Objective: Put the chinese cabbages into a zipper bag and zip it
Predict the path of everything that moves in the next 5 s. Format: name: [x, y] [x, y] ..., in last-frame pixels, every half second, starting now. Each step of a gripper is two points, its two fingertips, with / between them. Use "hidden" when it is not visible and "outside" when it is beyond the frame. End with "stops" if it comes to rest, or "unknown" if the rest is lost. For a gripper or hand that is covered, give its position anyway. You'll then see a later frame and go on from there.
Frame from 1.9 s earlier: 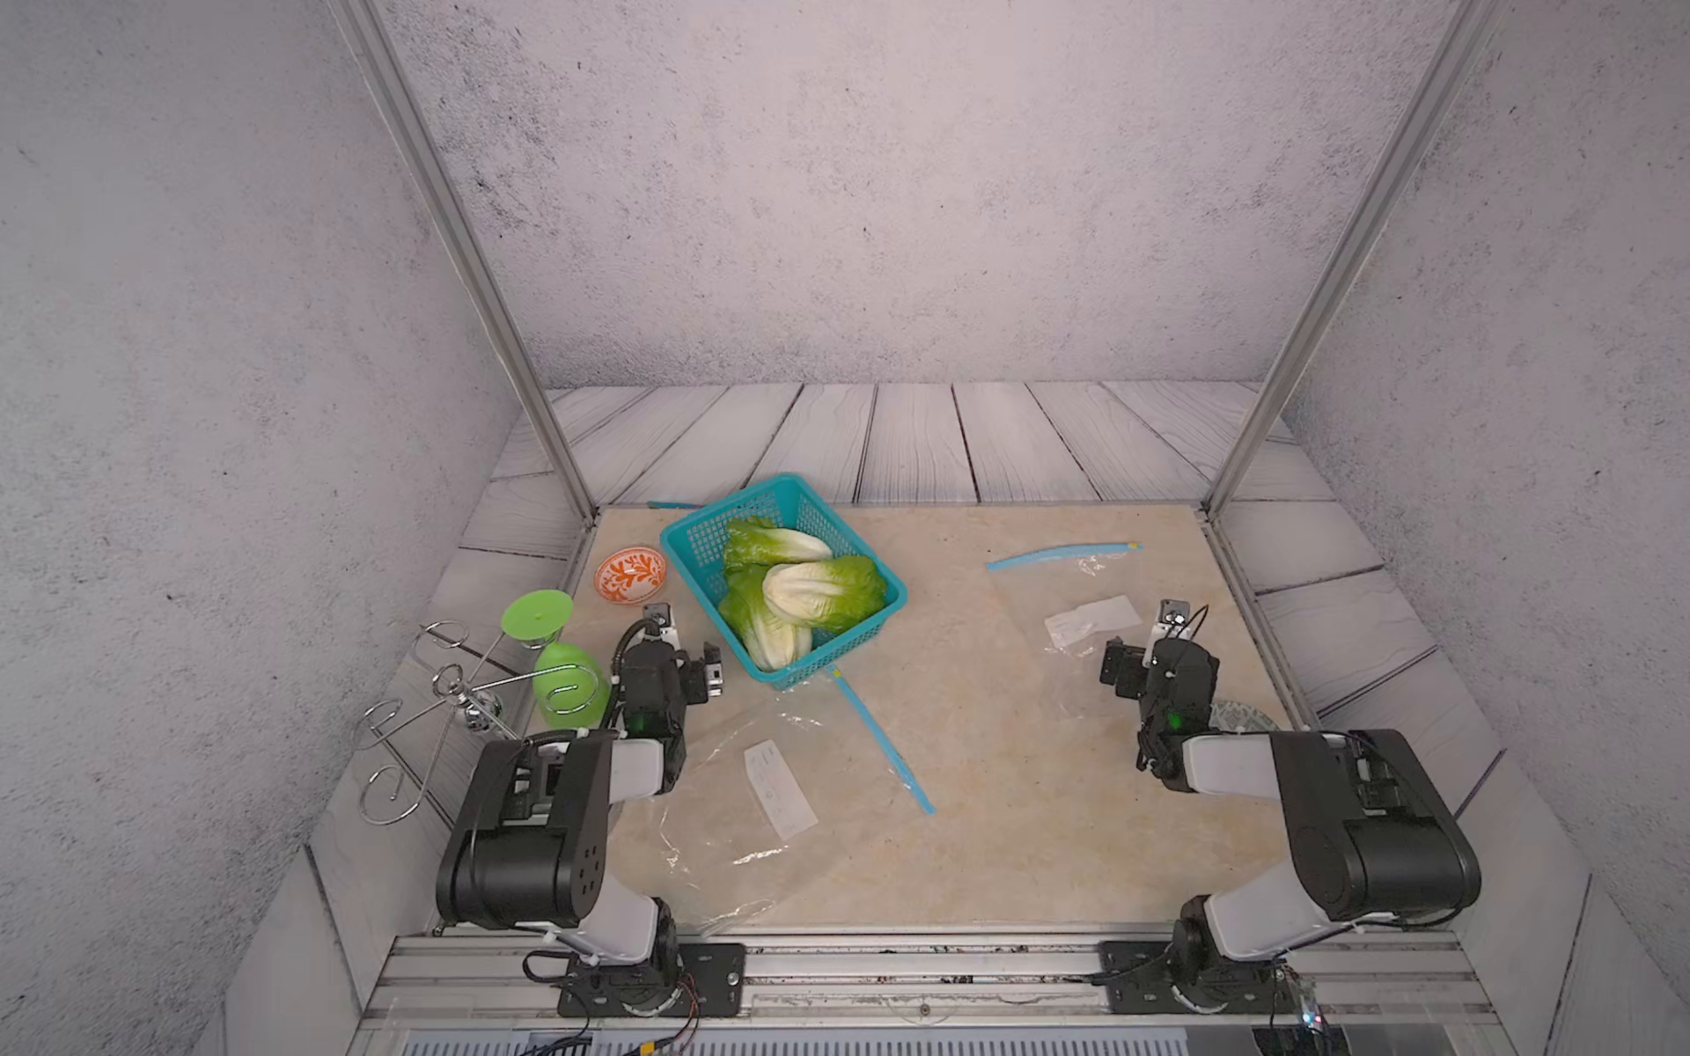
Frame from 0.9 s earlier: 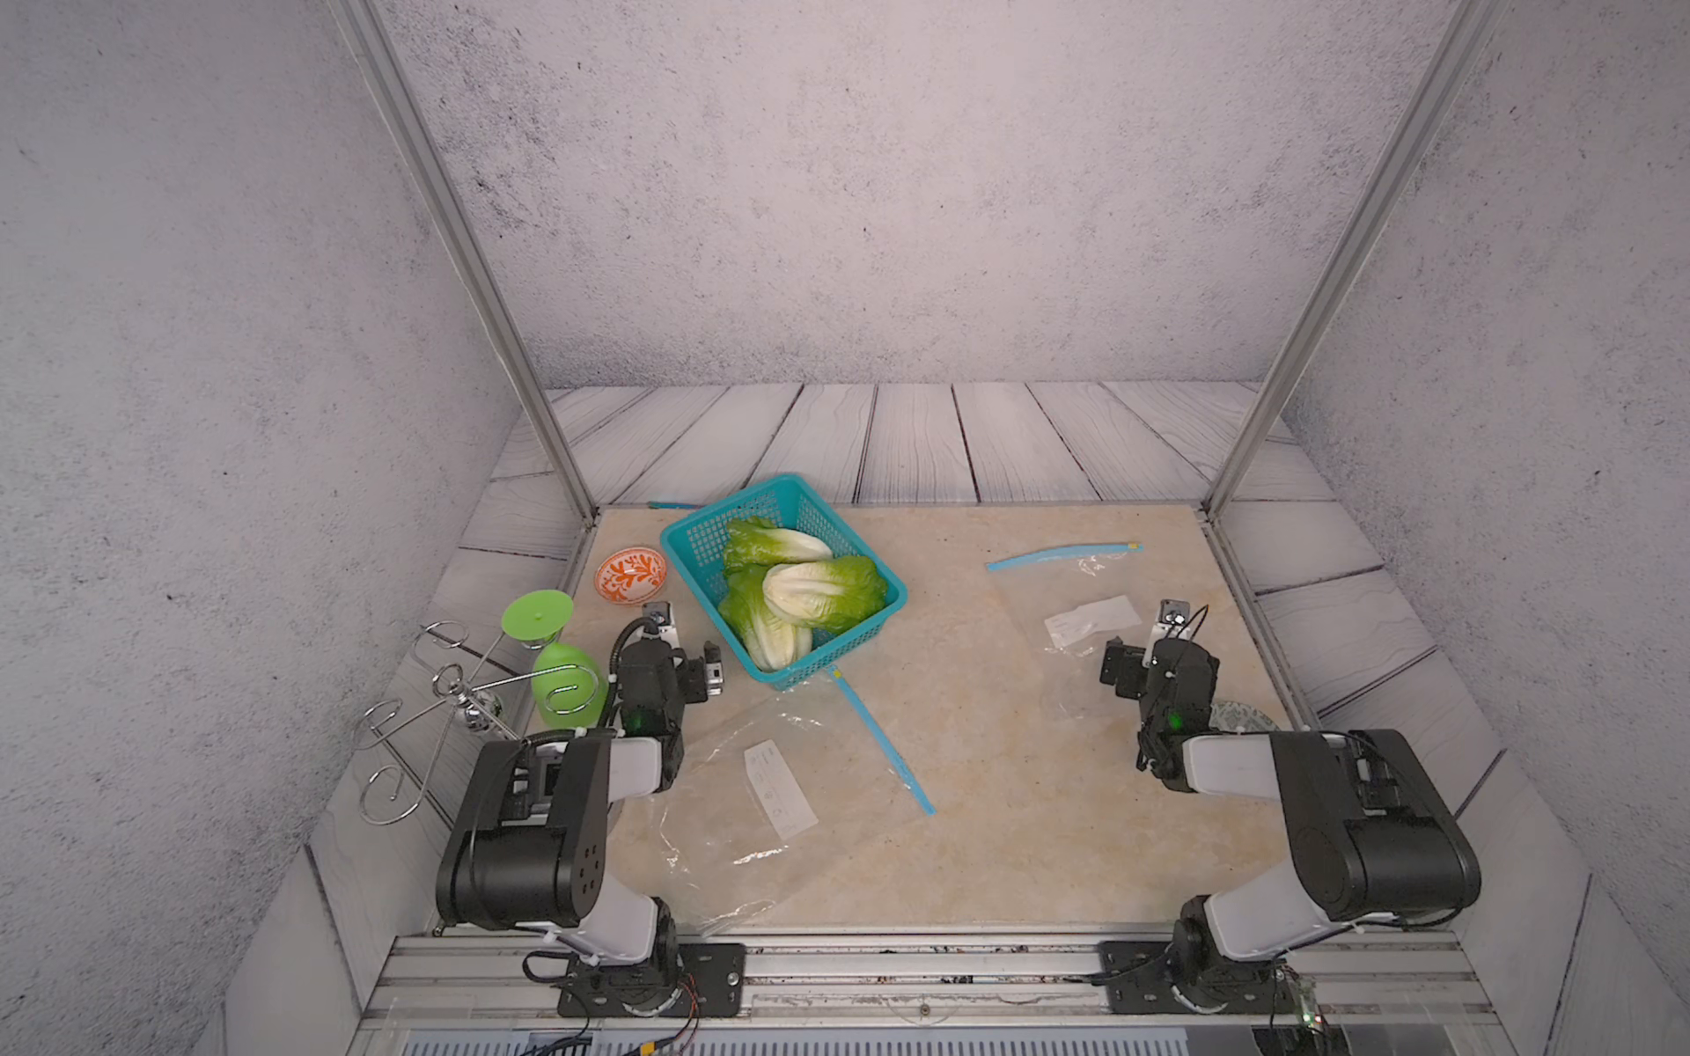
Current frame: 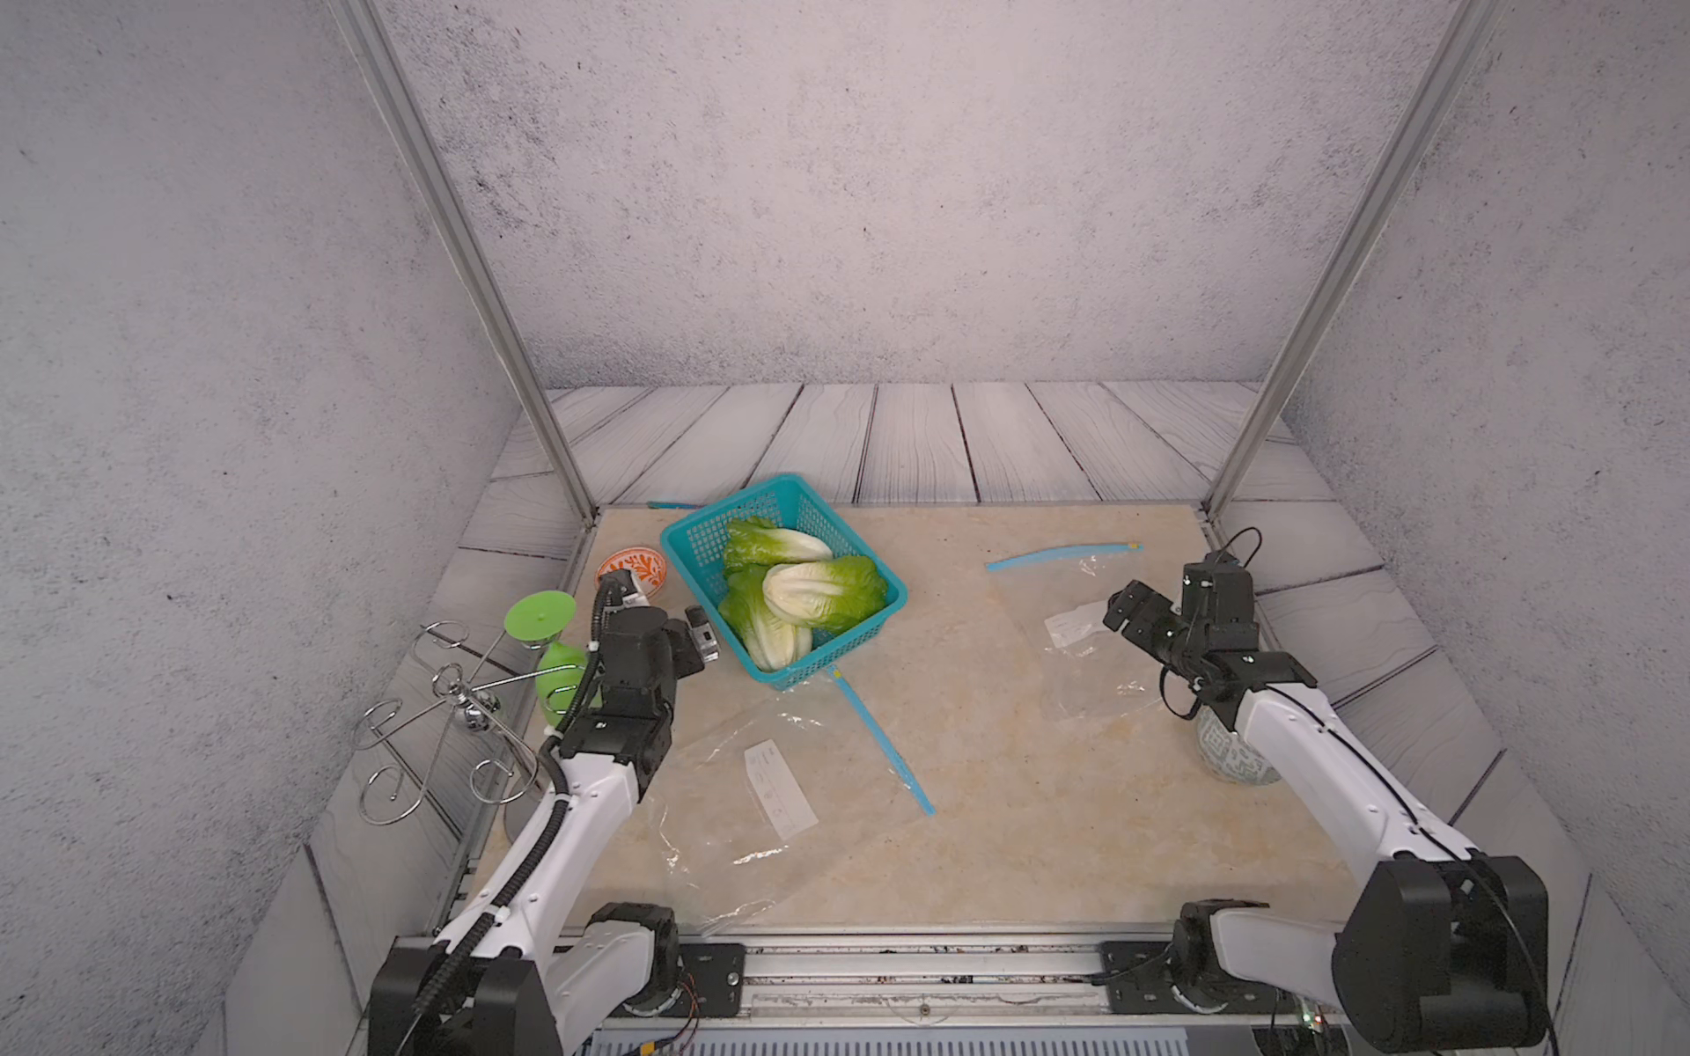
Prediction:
clear zipper bag with yellow slider: [1088, 634] [1088, 634] [1088, 634] [1081, 639] [1069, 647] [992, 605] [930, 591] [875, 606] [842, 630] [847, 665] [849, 691]
robot's left gripper: [625, 636]/[694, 611] [673, 628]/[728, 608] [730, 635]/[783, 631] [741, 631]/[796, 630] [742, 610]/[795, 608] [784, 634]/[841, 623] [828, 606]/[870, 589] [847, 585]/[848, 584] [854, 597]/[854, 597] [867, 640]/[867, 640] [878, 663]/[878, 663]
robot's right gripper: [1113, 600]/[1168, 636] [1112, 651]/[1174, 690] [1120, 600]/[1181, 633] [1095, 617]/[1151, 641] [1097, 668]/[1102, 671] [1061, 600]/[1062, 600] [975, 596]/[976, 596] [942, 620]/[953, 622] [991, 588]/[1009, 608] [954, 613]/[983, 594] [937, 620]/[949, 596]

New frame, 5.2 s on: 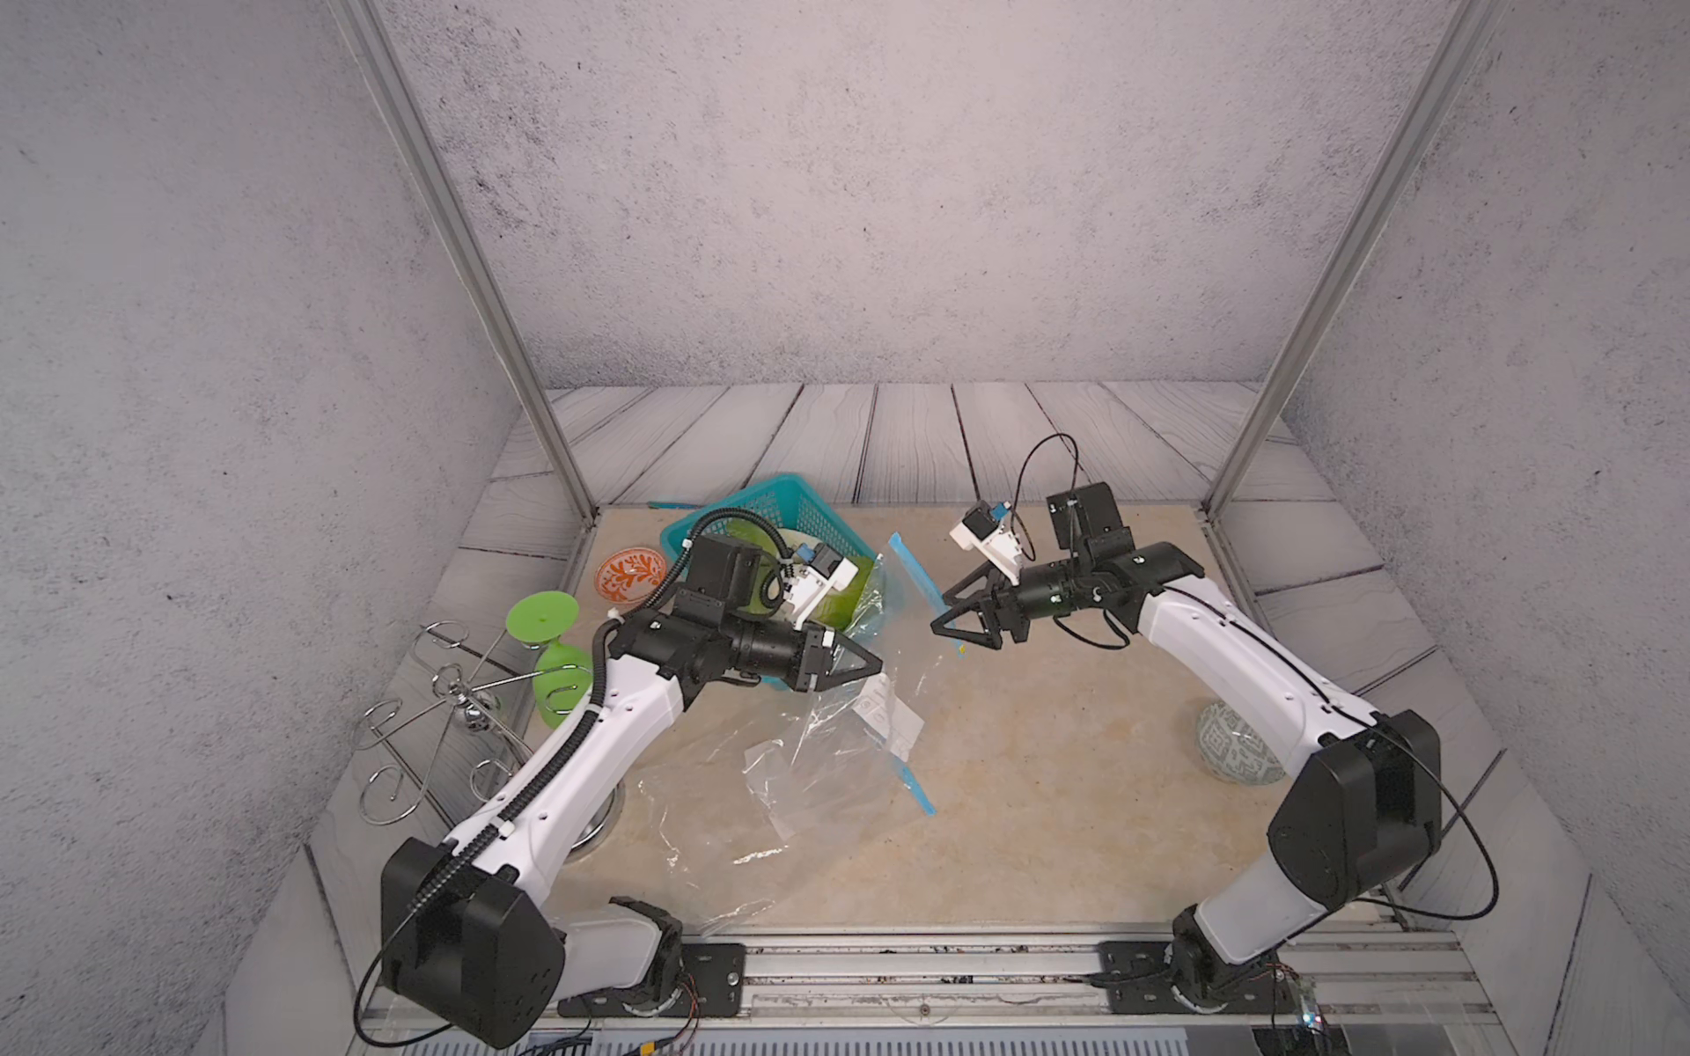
clear zipper bag with yellow slider: [848, 694] [850, 702] [850, 706] [838, 708] [813, 708] [800, 671] [798, 675] [766, 663] [699, 627] [681, 612] [685, 611]
clear zipper bag with blue strip: [779, 792] [779, 792] [779, 792] [779, 792] [779, 792] [774, 792] [771, 792] [759, 789] [737, 779] stops
teal plastic basket: [782, 578] [782, 578] [782, 578] [782, 578] [782, 578] [782, 578] [782, 578] [782, 578] [782, 578] [785, 579] [831, 589]
chinese cabbage: [824, 591] [824, 591] [824, 591] [824, 591] [824, 591] [824, 591] [824, 591] [824, 591] [824, 591] [827, 592] [873, 609]
chinese cabbage: [776, 546] [776, 546] [776, 546] [776, 546] [776, 546] [776, 546] [776, 546] [776, 546] [776, 546] [779, 547] [822, 554]
chinese cabbage: hidden hidden hidden hidden [763, 618] [763, 618] [763, 618] [763, 618] [763, 618] [766, 618] [807, 627]
robot's left gripper: [880, 666]/[881, 666] [885, 674]/[886, 674] [882, 677]/[882, 677] [855, 654]/[864, 657] [745, 627]/[781, 627] [835, 701]/[885, 705] [856, 689]/[878, 689] [822, 679]/[823, 679] [741, 620]/[742, 620] [726, 609]/[727, 609] [731, 610]/[732, 610]
robot's right gripper: [933, 627]/[944, 602] [931, 615]/[939, 596] [930, 634]/[932, 624] [931, 621]/[931, 621] [898, 675]/[898, 676] [880, 646]/[880, 647] [867, 653]/[868, 655] [875, 557]/[889, 581] [891, 553]/[931, 563] [861, 585]/[907, 572] [896, 597]/[940, 586]

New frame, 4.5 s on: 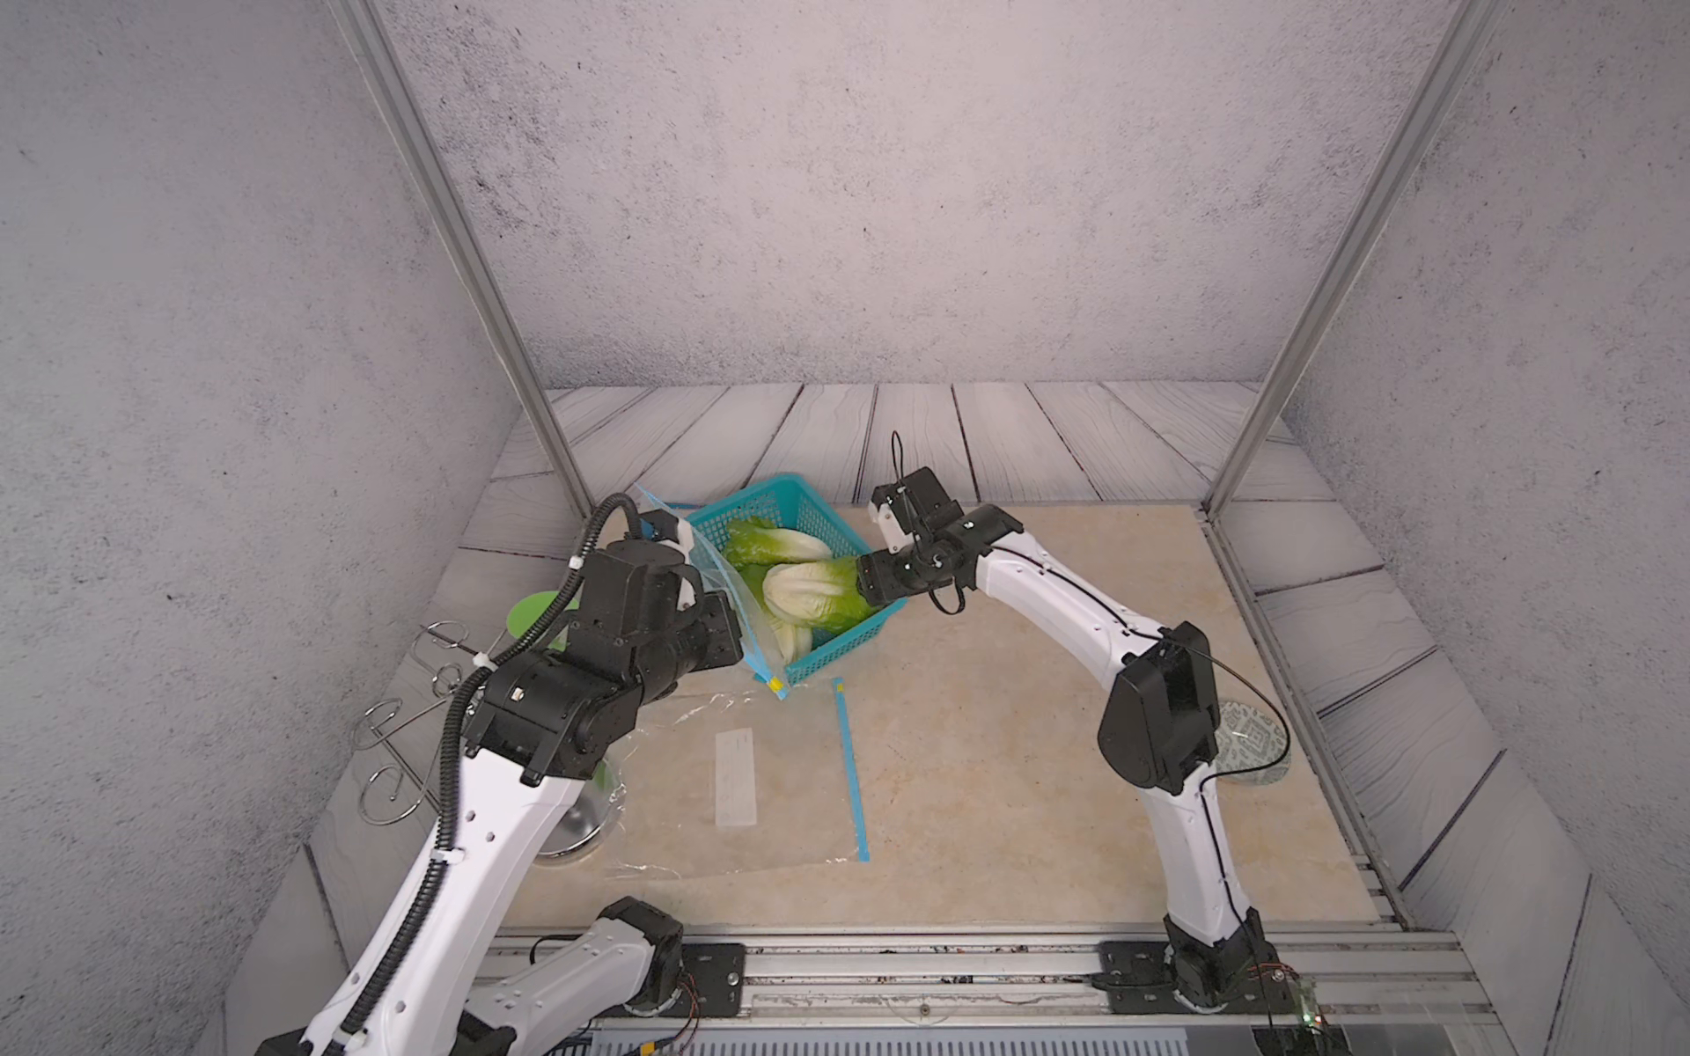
clear zipper bag with yellow slider: [681, 612] [685, 611] [704, 623] [740, 649] [751, 660] [752, 660] [755, 660] [784, 649] [829, 647] [831, 661] [833, 661]
teal plastic basket: [782, 578] [828, 588] [897, 600] [959, 610] [959, 610] [953, 605] stops
chinese cabbage: [824, 591] [870, 608] [940, 627] [1001, 643] [992, 642] [982, 632] [977, 618] [975, 613] [946, 679] [928, 739] [934, 781]
chinese cabbage: [776, 546] [819, 553] [886, 563] [948, 573] [948, 573] [942, 569] stops
chinese cabbage: [763, 618] [804, 626] [868, 638] [927, 649] [927, 649] [921, 643] [911, 631] stops
robot's left gripper: [725, 609]/[727, 609] [731, 610]/[731, 610] [760, 607]/[761, 607] [823, 644]/[824, 644] [845, 661]/[846, 661] [851, 667]/[851, 668] [852, 665]/[853, 665] [886, 676]/[887, 677] [911, 697]/[911, 697] [879, 716]/[880, 717] [891, 707]/[892, 708]
robot's right gripper: [861, 586]/[907, 574] [893, 598]/[936, 586] [1019, 648]/[1067, 640] [1043, 648]/[1097, 620] [996, 677]/[1028, 628] [974, 657]/[1002, 616] [983, 629]/[997, 616] [992, 605]/[1000, 603] [965, 673]/[967, 675] [943, 747]/[947, 750] [940, 783]/[944, 785]

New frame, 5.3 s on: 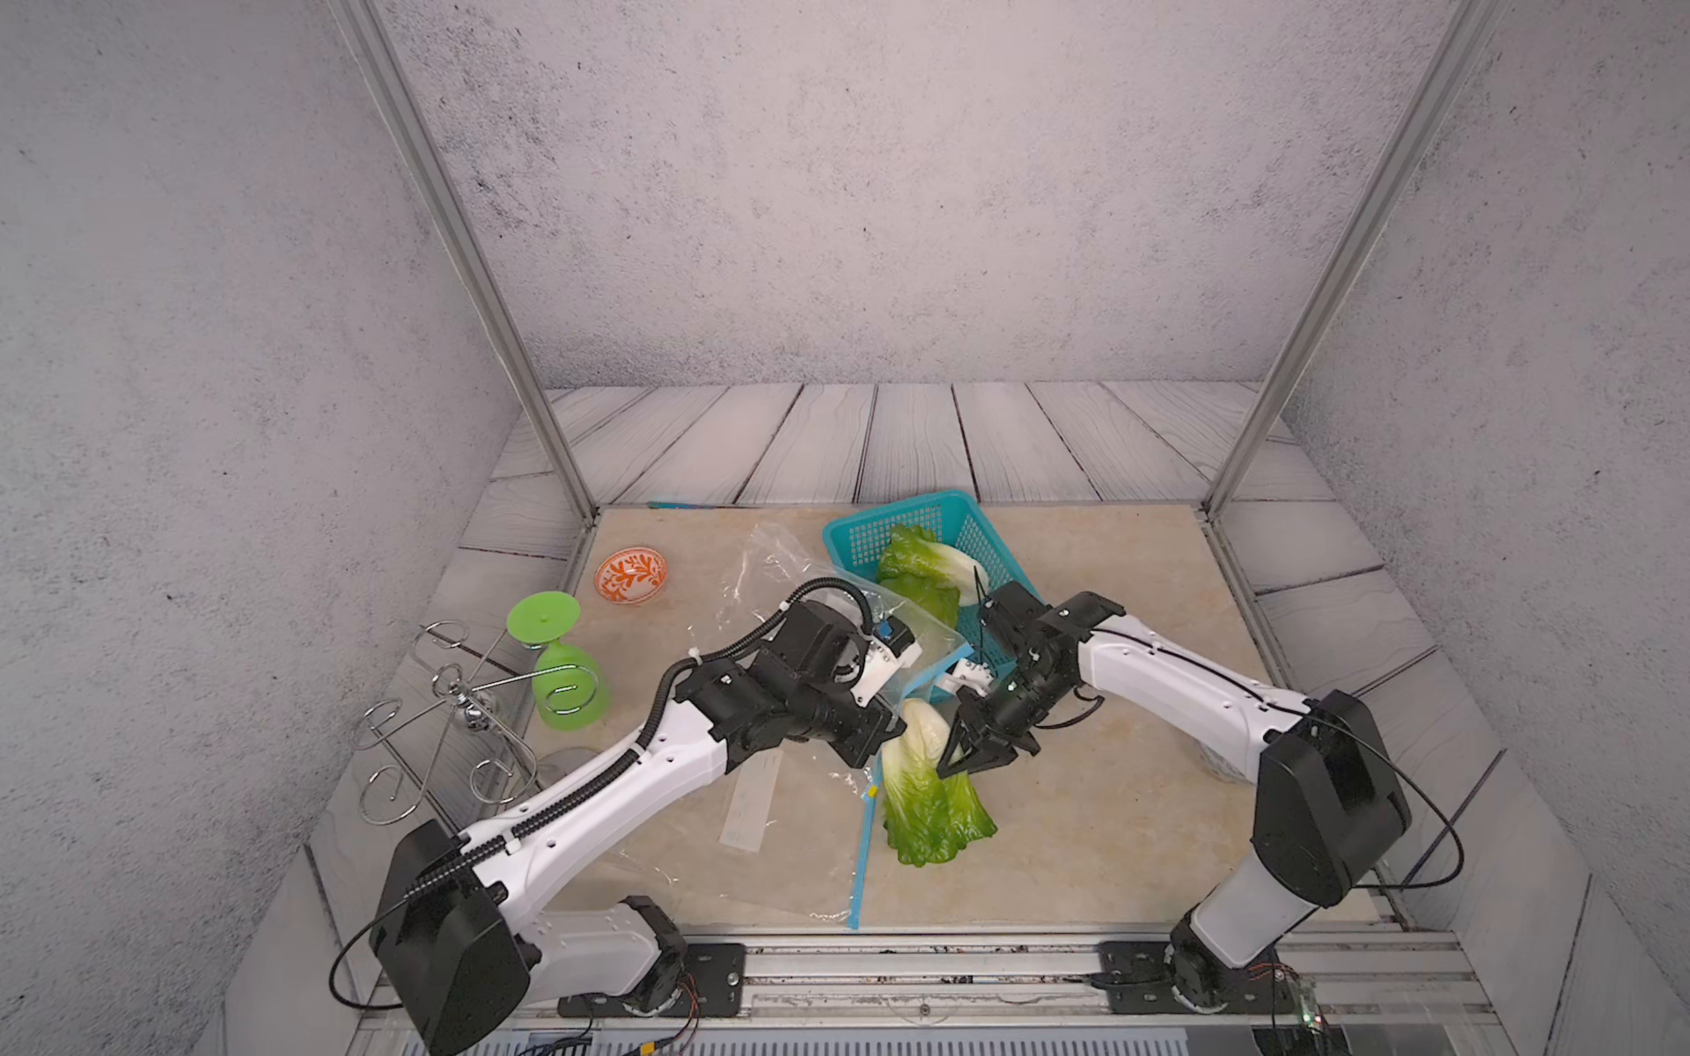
clear zipper bag with yellow slider: [832, 647] [819, 705] [803, 713] [800, 713] [787, 708] [771, 700] [769, 691] [792, 665] [790, 721] stops
robot's left gripper: [903, 728]/[904, 729] [912, 749]/[913, 749] [905, 748]/[905, 748] [899, 747]/[900, 747] [880, 732]/[881, 733] [853, 707]/[853, 707] [853, 708]/[854, 709] [901, 730]/[901, 730] [878, 739]/[879, 740] [883, 745]/[883, 746] [883, 752]/[883, 753]
robot's right gripper: [941, 774]/[946, 776] [944, 751]/[958, 751] [951, 790]/[997, 784] [940, 805]/[996, 791] [958, 810]/[987, 798] [965, 775]/[976, 767] [932, 770]/[940, 764] [934, 772]/[941, 769] [943, 766]/[948, 763] [925, 778]/[930, 775] [928, 776]/[932, 774]

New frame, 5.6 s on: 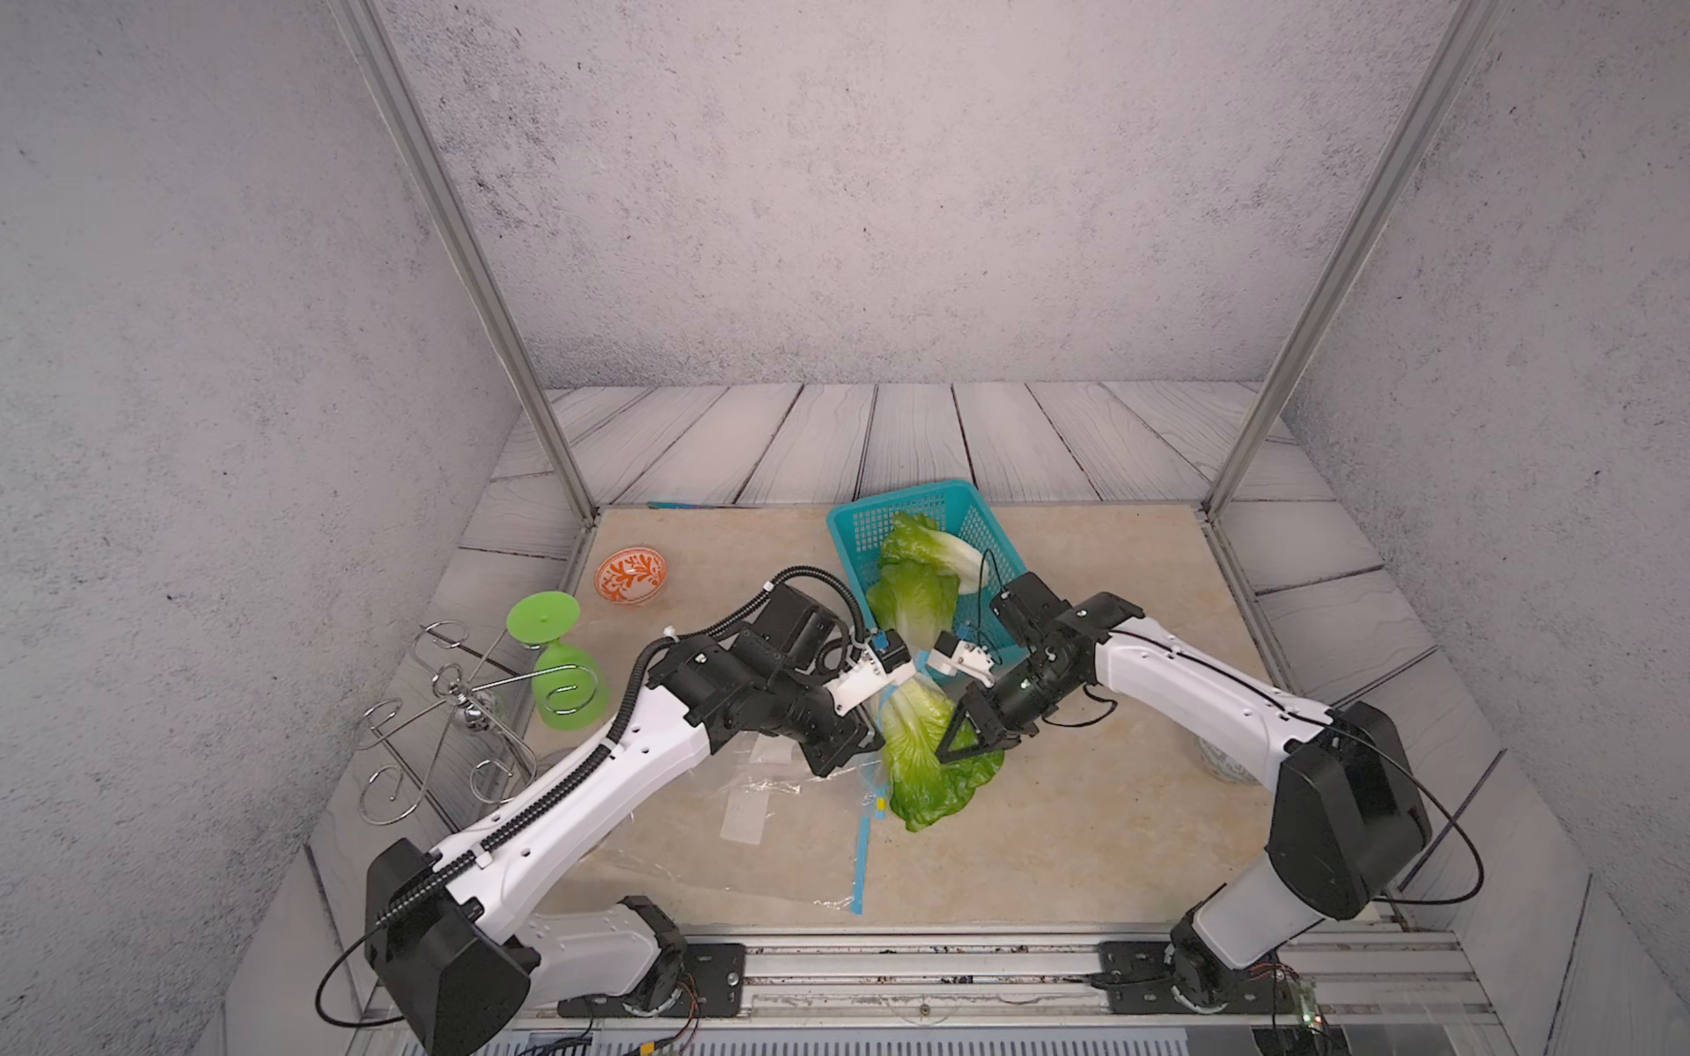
clear zipper bag with yellow slider: [795, 721] [795, 694] [803, 705] [795, 668] [816, 647] [831, 622] [838, 613] [842, 641] [844, 643] [849, 603] [859, 622]
chinese cabbage: [929, 750] [924, 789] [924, 721] [919, 700] [924, 678] [925, 663] [931, 660] [939, 700] [925, 708] [926, 676] [931, 676]
robot's left gripper: [880, 743]/[881, 744] [890, 729]/[891, 730] [895, 759]/[895, 760] [885, 754]/[885, 754] [890, 743]/[890, 744] [904, 732]/[904, 733] [912, 721]/[912, 722] [889, 711]/[889, 711] [909, 720]/[910, 721] [903, 732]/[904, 733] [901, 709]/[905, 714]
robot's right gripper: [938, 760]/[944, 760] [931, 791]/[937, 788] [920, 727]/[924, 729] [916, 709]/[919, 712] [916, 690]/[919, 695] [917, 675]/[920, 681] [921, 668]/[924, 675] [946, 707]/[952, 710] [922, 722]/[927, 725] [917, 682]/[920, 688] [923, 686]/[926, 692]

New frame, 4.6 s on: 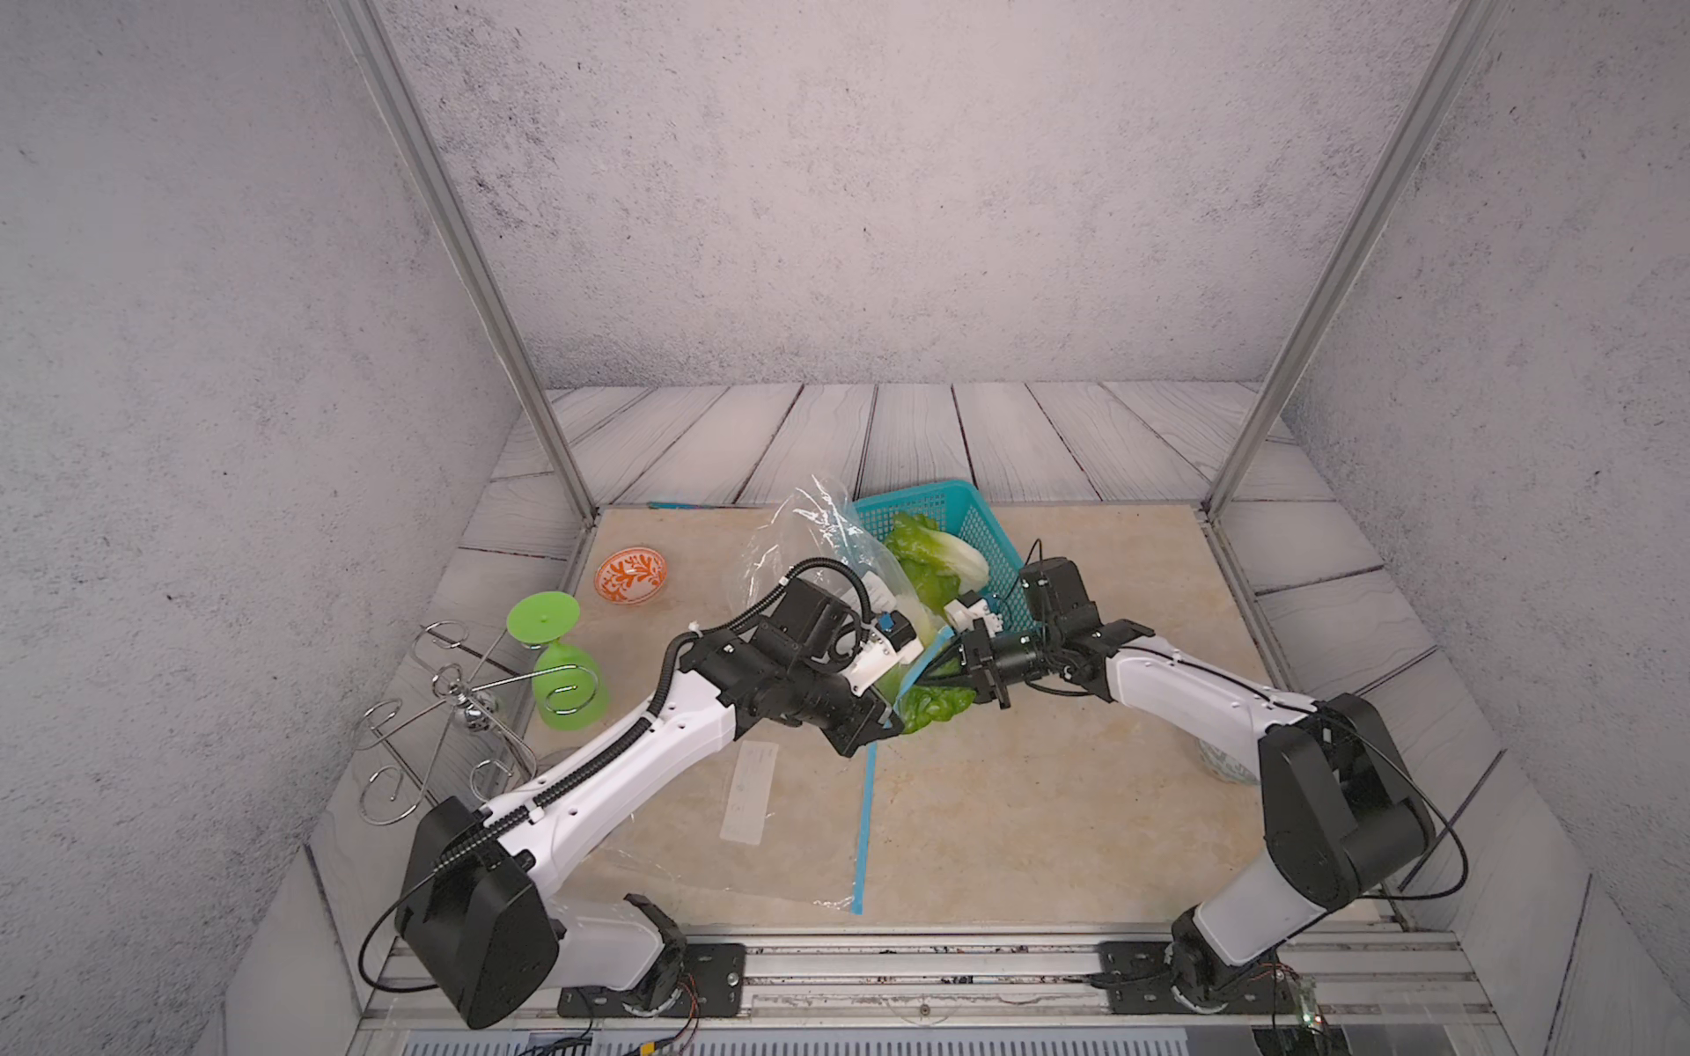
clear zipper bag with yellow slider: [850, 594] [861, 628] [879, 618] [877, 617] [880, 615] [884, 610] [888, 607] [893, 607] stops
robot's left gripper: [901, 730]/[901, 731] [898, 702]/[907, 712] [820, 707]/[841, 711] [843, 714]/[856, 696] [858, 702]/[864, 687] [862, 704]/[866, 686] [864, 709]/[866, 700] [869, 711]/[870, 702] [873, 713]/[873, 712] [863, 659]/[888, 654] [909, 655]/[934, 671]

